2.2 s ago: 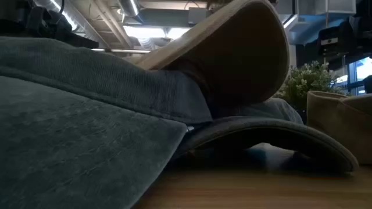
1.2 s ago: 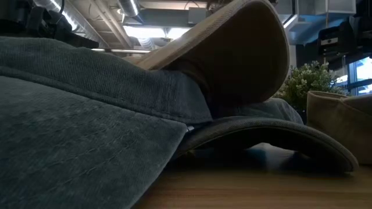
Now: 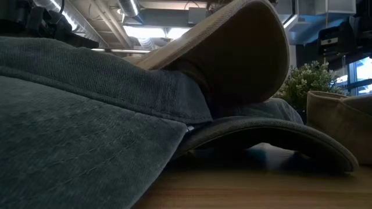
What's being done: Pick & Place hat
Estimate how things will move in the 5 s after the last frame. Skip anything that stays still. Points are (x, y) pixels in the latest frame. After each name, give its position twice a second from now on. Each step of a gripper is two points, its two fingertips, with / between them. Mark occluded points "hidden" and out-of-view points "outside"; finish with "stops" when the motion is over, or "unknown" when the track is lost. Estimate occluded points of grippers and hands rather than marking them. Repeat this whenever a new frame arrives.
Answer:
tan baseball cap: (343, 127) (343, 127) (343, 127) (343, 127) (343, 127) (343, 127) (343, 127) (343, 127) (343, 127) (342, 127) (331, 121)
robot's left gripper: (104, 57)/(99, 47) (104, 57)/(99, 47) (104, 57)/(99, 47) (104, 57)/(99, 47) (104, 57)/(99, 47) (104, 57)/(99, 47) (104, 57)/(99, 47) (104, 57)/(99, 48) (106, 60)/(103, 52) stops
robot's right gripper: outside/(356, 10) outside/(356, 10) outside/(356, 9) outside/(356, 9) outside/(356, 9) outside outside/(295, 12) (362, 56)/(339, 77) (367, 123)/(344, 131) outside/(353, 159) (312, 125)/(309, 125)

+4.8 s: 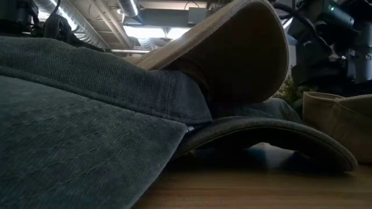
tan baseball cap: (340, 127) (317, 111) (293, 53) (254, 16) hidden hidden hidden hidden hidden hidden (292, 17)
tan baseball cap: (218, 59) (209, 64) stops
gray denim cap: (262, 132) (249, 130) stops
robot's left gripper: (106, 61)/(104, 54) (106, 57)/(105, 46) (111, 39)/(106, 24) (154, 13)/outside (204, 2)/outside (235, 8)/outside outside outside outside outside (227, 16)/(226, 15)
robot's right gripper: (346, 150)/(343, 150) (286, 77)/(284, 77) outside outside outside outside outside outside outside outside outside

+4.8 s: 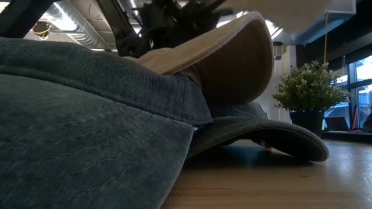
tan baseball cap: (285, 10) (302, 28) (302, 35) (298, 42) (294, 48) (298, 47) (295, 48) (283, 51) hidden hidden hidden
robot's left gripper: outside (226, 22)/(225, 21) (225, 34)/(225, 33) (227, 52)/(226, 51) (233, 65)/(233, 64) (233, 65)/(232, 64) (234, 61)/(233, 59) (225, 50)/(218, 41) (199, 36)/(194, 28) (166, 53)/(165, 47) (164, 51)/(162, 44)
robot's right gripper: outside outside/(293, 14) outside/(307, 15) outside/(298, 2) outside/(289, 6) outside outside outside/(301, 1) outside (243, 20)/(243, 20) (231, 55)/(231, 54)

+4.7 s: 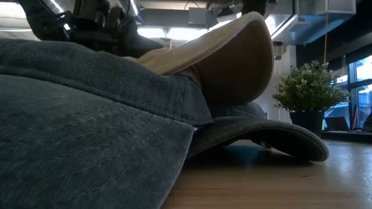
robot's left gripper: (164, 55)/(163, 48) (164, 50)/(161, 42) (163, 50)/(160, 43) (163, 55)/(161, 48) (163, 60)/(162, 53) (162, 56)/(160, 48) (150, 86)/(149, 81) (89, 136)/(88, 133) (87, 137)/(86, 137) (116, 117)/(116, 117) (154, 72)/(154, 72)
robot's right gripper: (237, 34)/(237, 34) (228, 66)/(228, 66) (222, 83)/(223, 81) (221, 82)/(221, 79) (218, 60)/(221, 53) (224, 43)/(223, 47) (237, 61)/(235, 64) (233, 60)/(231, 62) (233, 61)/(231, 63) (228, 55)/(227, 57) (211, 19)/(209, 31)

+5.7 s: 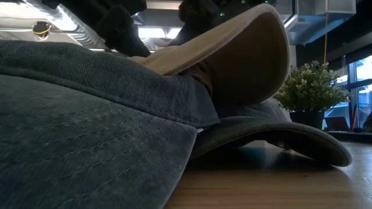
robot's left gripper: (155, 63)/(155, 63) (157, 60)/(157, 60) (158, 58)/(158, 58) (158, 56)/(158, 55) (148, 34)/(148, 31) (140, 44)/(141, 43) (136, 50)/(138, 49) stops
robot's right gripper: (167, 46)/(169, 58) (166, 44)/(166, 54) (167, 49)/(167, 51) (172, 37)/(172, 39) (202, 26)/(202, 26) (217, 29)/(217, 28) (222, 62)/(222, 61) (219, 79)/(217, 77) (224, 87)/(222, 84) (213, 77)/(213, 69) (216, 107)/(209, 103)

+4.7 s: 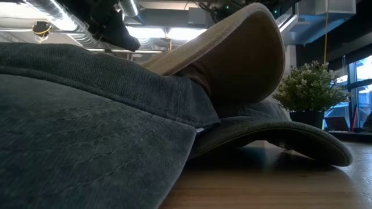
tan baseball cap: (221, 60) (221, 60) (221, 60) (221, 60) (221, 60) (221, 60) (221, 60) (231, 58) stops
gray denim cap: (263, 131) (263, 131) (263, 131) (263, 131) (263, 131) (263, 131) (263, 131) (276, 132) stops
robot's left gripper: (136, 50)/(138, 49) (136, 55)/(138, 54) (137, 60)/(139, 60) (137, 60)/(139, 59) (136, 63)/(137, 60) (135, 84)/(135, 79) (144, 125)/(145, 122) (148, 156)/(147, 156) (152, 148)/(152, 148) (164, 108)/(164, 108) (169, 104)/(168, 103)
robot's right gripper: (214, 82)/(210, 78) (220, 119)/(214, 112) (239, 121)/(232, 114) (224, 98)/(221, 95) (215, 73)/(211, 74) stops

